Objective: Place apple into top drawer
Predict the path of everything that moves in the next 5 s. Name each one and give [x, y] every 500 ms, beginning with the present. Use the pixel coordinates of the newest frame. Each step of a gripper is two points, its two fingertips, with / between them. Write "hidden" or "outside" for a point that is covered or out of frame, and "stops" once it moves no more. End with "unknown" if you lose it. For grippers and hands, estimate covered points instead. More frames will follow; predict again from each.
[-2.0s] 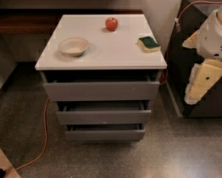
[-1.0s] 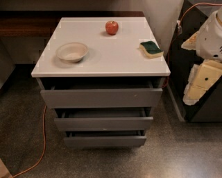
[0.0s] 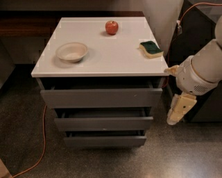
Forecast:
robot gripper: [165, 71]/[171, 123] [158, 77]/[165, 126] [153, 79]/[162, 127] [150, 83]/[159, 128] [146, 86]/[156, 128] [140, 84]/[151, 124] [135, 82]/[145, 120] [133, 82]/[141, 117] [131, 81]/[139, 115] [129, 85]/[135, 109] [130, 91]/[132, 102]

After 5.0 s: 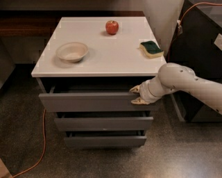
gray drawer: [102, 95] [101, 99] [101, 101] [101, 103] [101, 105] [101, 106] stops
robot gripper: [130, 91]/[132, 102] [132, 96]/[134, 107] [134, 98]/[135, 109] [135, 100]/[136, 111] [136, 102]/[137, 113] [136, 105]/[137, 116] [136, 107]/[138, 123] [136, 104]/[138, 125] [135, 98]/[136, 115] [134, 91]/[135, 106] [134, 91]/[134, 94]

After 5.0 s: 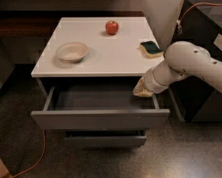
gray drawer: [101, 108] [101, 108] [101, 108] [101, 108] [101, 108] [101, 109] [101, 112] [101, 114] [101, 117] stops
robot gripper: [134, 91]/[134, 94] [131, 97]/[132, 99] [130, 103]/[130, 105] [127, 103]/[128, 105] [127, 105]/[127, 107] [127, 108]/[128, 110] [129, 113]/[130, 115] [132, 118]/[133, 120] [135, 122]/[136, 124] [134, 123]/[135, 125] [133, 118]/[133, 120]

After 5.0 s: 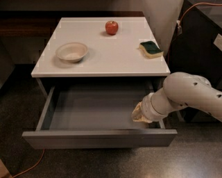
robot gripper: [133, 118]/[133, 120] [131, 94]/[134, 115] [131, 71]/[137, 118] [129, 64]/[133, 110] [131, 65]/[131, 108] [133, 63]/[129, 101] [135, 56]/[126, 89] [134, 47]/[120, 76] [136, 42]/[115, 65] [135, 38]/[113, 60] [135, 38]/[113, 60]

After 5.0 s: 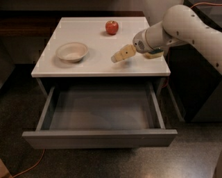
red apple: [112, 28] [112, 28] [112, 28] [112, 28] [112, 28] [112, 28] [112, 28] [112, 28] [109, 28] [106, 27] [108, 25]
robot gripper: [135, 38]/[113, 60] [133, 34]/[111, 55] [130, 30]/[108, 49] [127, 28]/[105, 45] [123, 26]/[100, 42] [121, 25]/[98, 39] [119, 23]/[96, 36] [116, 22]/[93, 34] [111, 23]/[96, 31] [108, 23]/[101, 28] [109, 22]/[103, 27]

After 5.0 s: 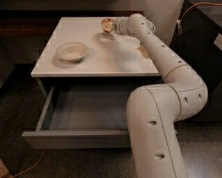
red apple: [108, 25] [107, 28] [107, 31] [108, 36] [108, 39] [108, 41] [107, 49] [106, 60] [104, 70] [103, 87] [101, 99]
robot gripper: [109, 22]/[103, 27] [107, 24]/[101, 29] [107, 27]/[102, 33] [108, 31]/[104, 39] [108, 34]/[105, 43] [108, 36]/[105, 45] [107, 43]/[104, 53] [105, 53]/[103, 65] [104, 63]/[102, 76] [103, 80]/[100, 93] [101, 92]/[98, 105]

